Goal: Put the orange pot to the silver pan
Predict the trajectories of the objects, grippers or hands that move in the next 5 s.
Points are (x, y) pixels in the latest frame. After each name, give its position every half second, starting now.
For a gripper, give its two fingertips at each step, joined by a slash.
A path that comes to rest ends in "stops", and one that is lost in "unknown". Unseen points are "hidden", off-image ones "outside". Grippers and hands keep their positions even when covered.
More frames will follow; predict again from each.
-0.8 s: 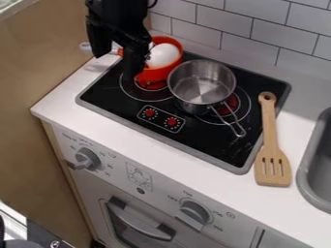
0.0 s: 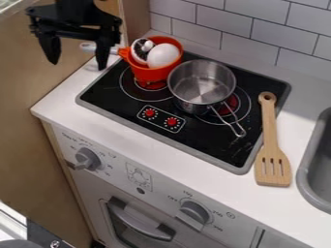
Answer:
black robot gripper: (54, 64)/(101, 70) (42, 62)/(87, 50) (63, 64)/(100, 45) (85, 64)/(117, 42) (101, 65)/(130, 44) (109, 70)/(138, 53) (112, 76)/(144, 59) (112, 83)/(142, 62) (111, 89)/(140, 64) (112, 91)/(142, 66) (120, 89)/(141, 69)

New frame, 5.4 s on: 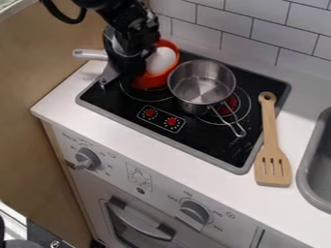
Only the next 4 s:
orange pot with grey handle: (146, 63) (138, 62) (131, 61) (134, 47) (150, 36) (177, 40) (195, 53) (201, 68) (199, 79)
white egg: (160, 61) (152, 60) (145, 59) (148, 45) (166, 32) (194, 35) (213, 51) (218, 67) (215, 78)
black robot gripper: (127, 87)/(140, 72) (119, 85)/(131, 70) (111, 84)/(124, 68) (115, 69)/(127, 53) (131, 57)/(144, 41) (159, 62)/(172, 46) (178, 76)/(191, 60) (184, 90)/(197, 75) (182, 99)/(196, 84)

